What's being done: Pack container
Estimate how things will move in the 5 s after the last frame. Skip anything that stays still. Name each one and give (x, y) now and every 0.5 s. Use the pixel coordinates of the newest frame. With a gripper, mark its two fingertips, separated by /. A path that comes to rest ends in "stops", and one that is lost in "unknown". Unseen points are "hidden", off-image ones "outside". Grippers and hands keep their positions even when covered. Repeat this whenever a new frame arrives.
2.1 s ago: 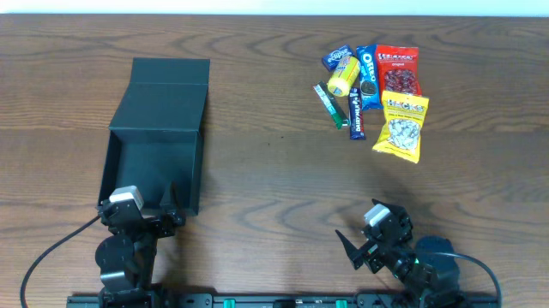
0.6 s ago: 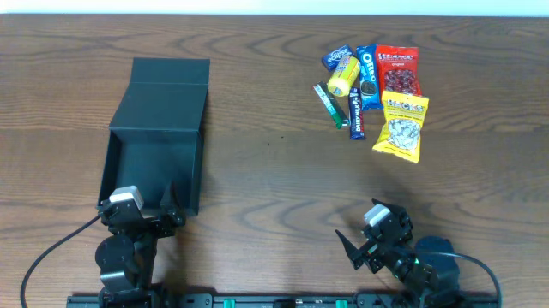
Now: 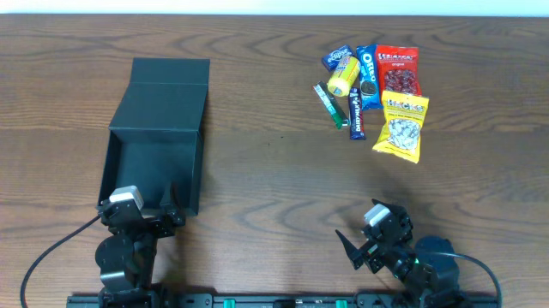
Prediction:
dark green box with open lid: (158, 138) (158, 138) (158, 138) (158, 138) (158, 138) (158, 138) (158, 138) (160, 137) (174, 129) (211, 107) (247, 95)
left gripper: (172, 183)/(120, 185) (171, 178)/(118, 179) (168, 166)/(112, 168) (168, 156)/(109, 157) (189, 158)/(135, 157) (208, 159)/(160, 158) (204, 161)/(185, 160) (203, 157)/(196, 156) (216, 146)/(208, 146) (249, 126)/(241, 125) (285, 111)/(278, 110)

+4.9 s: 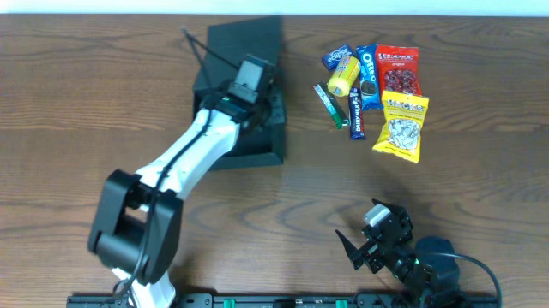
dark green box with open lid: (241, 95) (263, 94) (269, 99) stops
left gripper: (280, 111)/(272, 110) (301, 112)/(293, 110) (311, 112)/(279, 109) (265, 106)/(227, 101) (246, 120)/(214, 115) (233, 122)/(221, 121) (233, 122)/(224, 121) (233, 122)/(224, 121) (233, 123)/(223, 122) (235, 124)/(222, 122) (242, 109)/(210, 106)

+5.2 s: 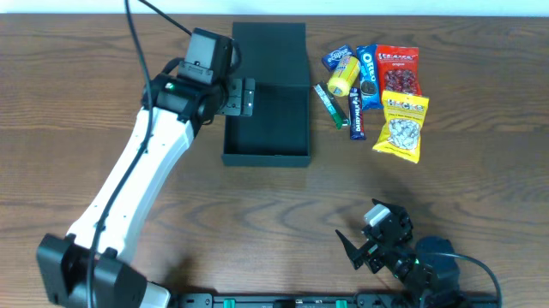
left gripper: (245, 101)/(204, 98) (244, 114)/(202, 109) (246, 111)/(204, 106) (248, 107)/(207, 101) (249, 100)/(208, 94) (243, 94)/(201, 89) (232, 89)/(190, 86) (226, 87)/(184, 85) stops
right gripper: (335, 230)/(372, 199) (330, 226)/(366, 192) (337, 203)/(373, 180) (353, 163)/(390, 153) (380, 75)/(418, 62) (372, 38)/(410, 30) (360, 56)/(392, 54) (358, 73)/(386, 70) (357, 79)/(384, 75) (358, 82)/(381, 79) (361, 76)/(380, 72)

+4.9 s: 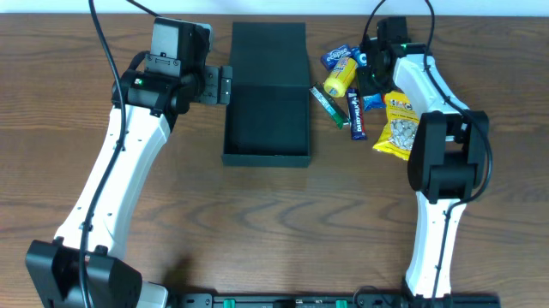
blue Oreo pack: (368, 78) (376, 44) (357, 33) (290, 74) (261, 101) (267, 105) (269, 110) (269, 109) (269, 106) stops
left gripper: (224, 88)/(182, 86) (224, 88)/(182, 86) (178, 83)/(136, 83) (166, 85)/(123, 85) (162, 86)/(119, 86) (164, 86)/(121, 86) (164, 85)/(121, 85) (166, 85)/(123, 85) (167, 85)/(124, 85) stops
right gripper: (360, 82)/(378, 79) (366, 50)/(386, 46) (348, 42)/(369, 33) (296, 86)/(307, 70) (273, 113)/(277, 94) (276, 116)/(280, 98) (277, 121)/(280, 103) (280, 122)/(285, 103) (283, 122)/(290, 98) (289, 113)/(296, 86) (309, 87)/(314, 58)

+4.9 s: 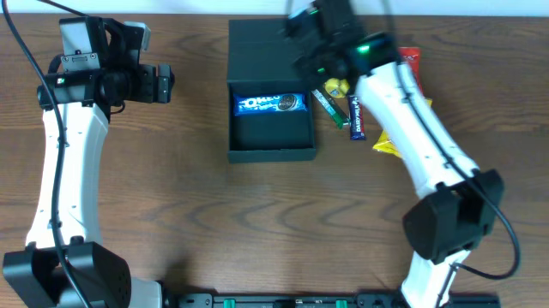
yellow Hacks candy bag: (403, 127) (403, 127) (403, 127) (403, 127) (403, 127) (402, 127) (399, 127) (398, 123) (373, 96) (309, 83) (273, 98)
left gripper: (169, 85)/(126, 85) (181, 86)/(139, 84) stops
right gripper: (304, 77)/(312, 50) (330, 125)/(323, 92) (321, 135)/(316, 99) (336, 90)/(335, 58) (383, 85)/(389, 59) (409, 113)/(419, 94) (402, 123)/(410, 112) (397, 126)/(404, 122) (372, 100)/(378, 96) (309, 87)/(314, 84) (272, 101)/(277, 96)

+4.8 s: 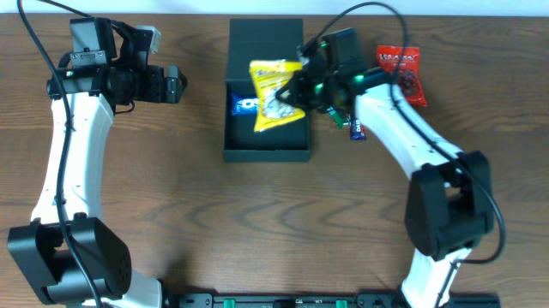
yellow Hacks candy bag: (277, 94) (266, 104) (255, 115) (250, 120) stops
right gripper: (276, 97)/(281, 92) (265, 107)/(270, 102) (253, 118)/(259, 112) (248, 115)/(257, 104) (250, 102)/(262, 84) (257, 120)/(260, 101) (258, 132)/(259, 115) (269, 117)/(270, 98) (274, 107)/(274, 89) (265, 118)/(264, 101) (262, 122)/(261, 106)

